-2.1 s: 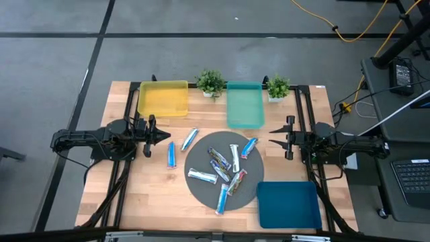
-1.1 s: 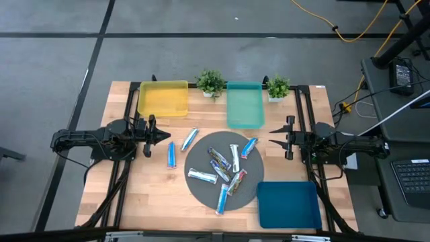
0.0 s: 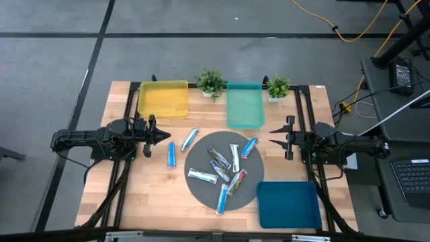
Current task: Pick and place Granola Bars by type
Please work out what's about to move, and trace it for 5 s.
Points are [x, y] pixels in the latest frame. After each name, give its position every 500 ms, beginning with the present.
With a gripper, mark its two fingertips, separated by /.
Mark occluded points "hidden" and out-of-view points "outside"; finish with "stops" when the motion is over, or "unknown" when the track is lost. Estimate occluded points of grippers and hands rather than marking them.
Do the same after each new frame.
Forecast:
robot's left gripper: [171, 136]/[171, 136] [171, 136]/[171, 136] [171, 136]/[171, 136] [171, 136]/[171, 136] [171, 135]/[171, 136] [171, 135]/[171, 135] [171, 128]/[171, 128] [171, 125]/[171, 125] [173, 127]/[174, 132] [170, 135]/[173, 142] [168, 137]/[173, 146]

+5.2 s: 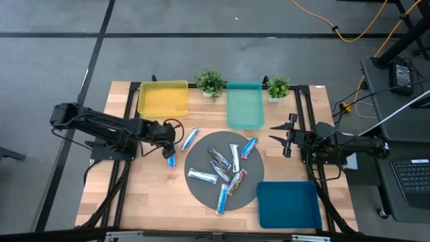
blue granola bar: [171, 155] [171, 157] [171, 156] [172, 152] [180, 143] [183, 124] [177, 104] [169, 85] [164, 80] [167, 89] [169, 96]
robot's left gripper: [167, 137]/[173, 147] [169, 143]/[175, 152] [169, 143]/[174, 150] [172, 146]/[172, 146] [183, 134]/[183, 134] [184, 117]/[184, 117] [177, 88]/[177, 89] [167, 74]/[167, 74] [160, 72]/[160, 72] [166, 82]/[166, 82] [169, 90]/[169, 90]

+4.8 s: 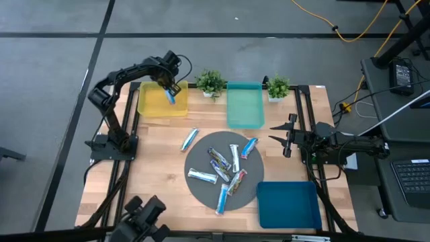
robot's left gripper: [168, 87]/[168, 87] [169, 91]/[170, 92] [169, 88]/[171, 91] [178, 97]/[181, 100] [187, 124]/[189, 128] [179, 129]/[181, 133] [184, 138]/[187, 143] [183, 136]/[188, 145] [184, 140]/[189, 148] [186, 143]/[189, 148] [187, 144]/[187, 144]

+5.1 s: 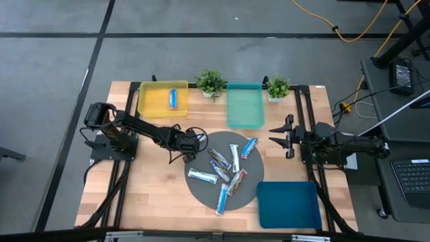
white and blue granola bar: [193, 141] [205, 136] [206, 138] [206, 136] [207, 136] [210, 136] [216, 136] [220, 138] stops
robot's left gripper: [188, 143]/[189, 144] [199, 140]/[199, 141] [198, 141]/[199, 142] [198, 140]/[199, 140] [199, 139]/[199, 140] [203, 140]/[203, 140] [210, 140]/[210, 140] [213, 141]/[213, 141] stops
robot's right gripper: [269, 138]/[269, 131] [269, 138]/[269, 131] [269, 138]/[269, 131] [269, 140]/[269, 133] [271, 140]/[270, 134] [269, 142]/[266, 129] [255, 139]/[254, 124] [229, 144]/[227, 128] [225, 147]/[221, 131] stops

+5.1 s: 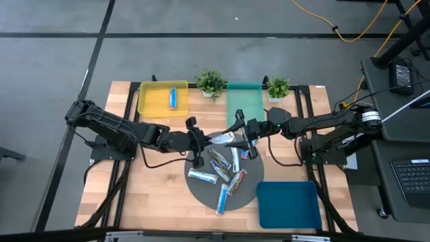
white and blue granola bar: [222, 139] [222, 139] [229, 140] [248, 145] [267, 156] [277, 175] [280, 184] [282, 189] stops
robot's left gripper: [215, 140]/[215, 141] [215, 141]/[216, 143] [207, 139]/[208, 148] [203, 147]/[203, 155] [202, 147]/[203, 155] [200, 150]/[201, 158] stops
robot's right gripper: [225, 145]/[222, 134] [224, 142]/[223, 138] [229, 139]/[228, 136] [252, 143]/[251, 140] [269, 159]/[268, 157] [280, 179]/[278, 177] [276, 197]/[275, 195] [278, 189]/[278, 187] [280, 187]/[280, 185] [274, 191]/[274, 189] [274, 192]/[273, 188]

